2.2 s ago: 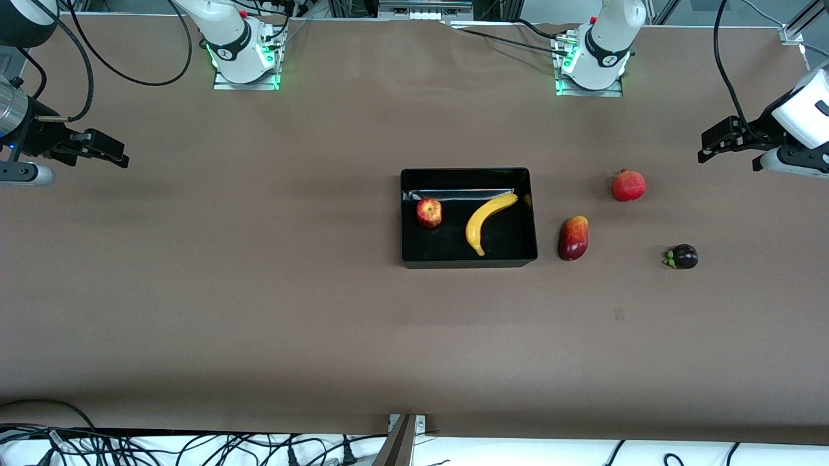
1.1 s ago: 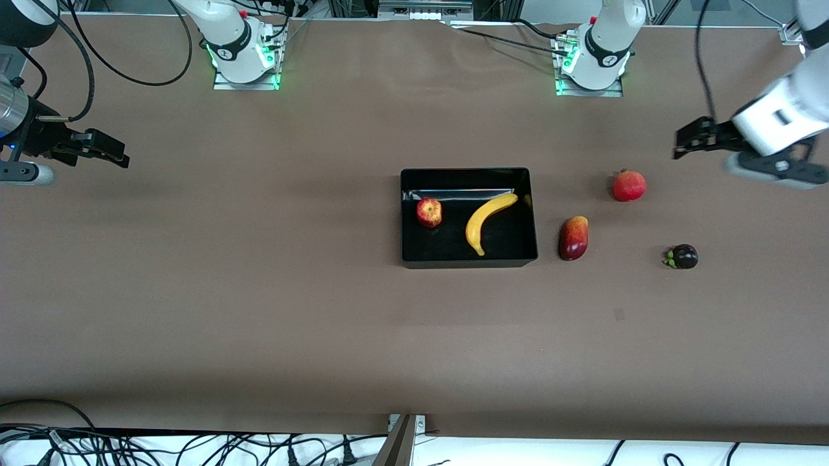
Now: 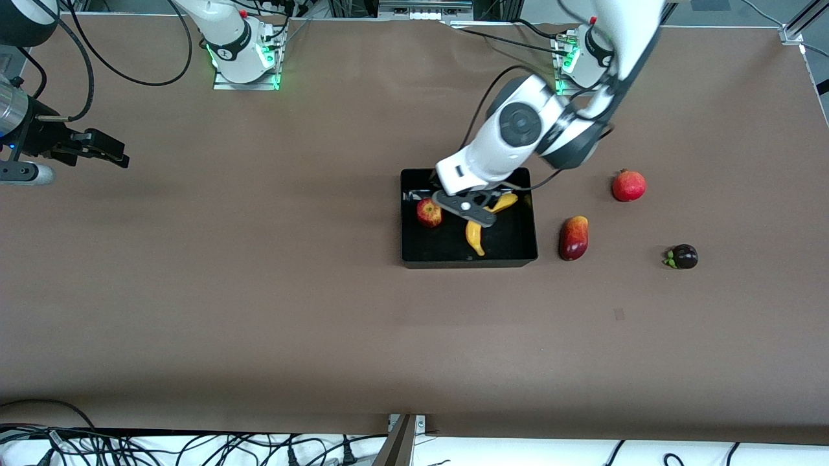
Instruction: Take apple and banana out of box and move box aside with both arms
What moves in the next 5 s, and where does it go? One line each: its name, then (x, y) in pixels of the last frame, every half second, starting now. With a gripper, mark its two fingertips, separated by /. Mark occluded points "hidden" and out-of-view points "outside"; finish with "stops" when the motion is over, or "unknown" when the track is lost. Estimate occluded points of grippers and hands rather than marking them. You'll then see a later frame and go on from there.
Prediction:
red-yellow apple: (429, 212) (429, 212) (429, 213) (429, 221) (506, 227) (582, 234) (616, 245) stops
robot's left gripper: (438, 190)/(471, 205) (414, 194)/(444, 209) (416, 200)/(444, 215) (419, 210)/(440, 222) (477, 203)/(500, 216) (582, 218)/(605, 233) (609, 234)/(629, 248) (603, 232)/(629, 250) (554, 195)/(585, 219) (481, 181)/(510, 202) (476, 197)/(503, 218)

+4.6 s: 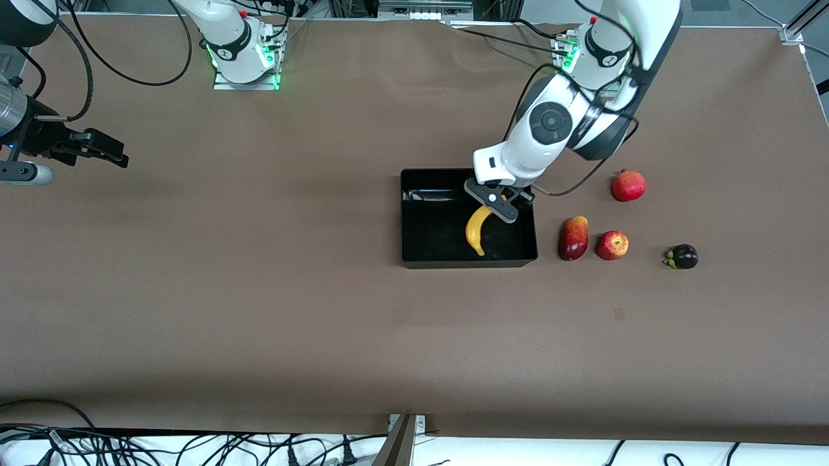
yellow banana: (487, 221) (487, 221) (487, 221) (487, 221) (487, 219) (496, 198) (576, 230) (612, 260) (640, 285) stops
black rectangular box: (469, 217) (469, 217) (469, 217) (469, 217) (469, 217) (469, 217) (469, 217) (469, 217) (469, 217) (469, 217) (439, 220)
robot's left gripper: (479, 186)/(508, 207) (475, 198)/(502, 218) (473, 197)/(499, 217) (472, 200)/(496, 219) (478, 208)/(488, 215) (487, 180)/(498, 188) (566, 205)/(576, 215) (636, 258)/(646, 268) (628, 271)/(638, 279) (638, 277)/(665, 299) (688, 213)/(732, 240)
robot's right gripper: (76, 161)/(124, 163) (76, 161)/(124, 163) (76, 161)/(124, 163) (77, 161)/(124, 163) (78, 161)/(125, 163) (89, 153)/(135, 155) (133, 159)/(179, 156) (309, 180)/(351, 181) (381, 204)/(413, 204) (400, 211)/(405, 211) (367, 211)/(368, 211)

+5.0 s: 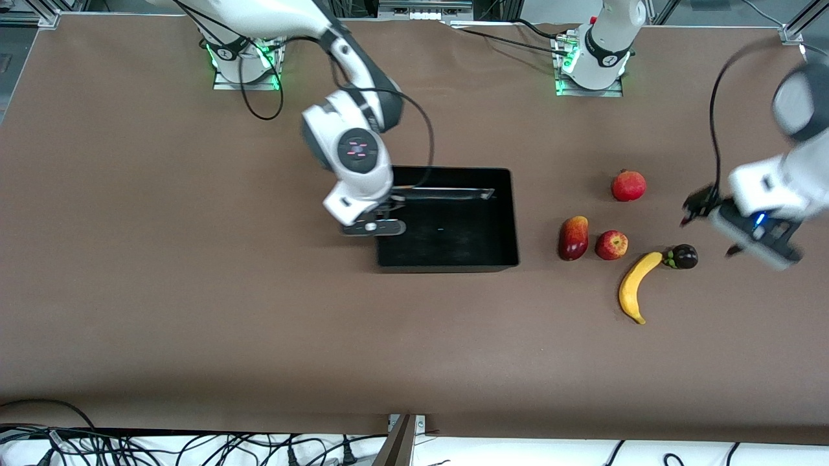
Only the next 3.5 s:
black rectangular box: (448, 219) (321, 230) (223, 234) (227, 217) stops
robot's left gripper: (685, 221)/(728, 248) (695, 145)/(747, 157) (690, 140)/(742, 146) (689, 140)/(741, 147) (696, 141)/(749, 147) (705, 145)/(758, 151) stops
robot's right gripper: (373, 211)/(375, 210) (240, 229)/(241, 229) (151, 224)/(153, 224) (171, 207)/(172, 207) (144, 202)/(168, 200) (67, 183)/(113, 179) (49, 156)/(99, 152) (47, 153)/(98, 151)

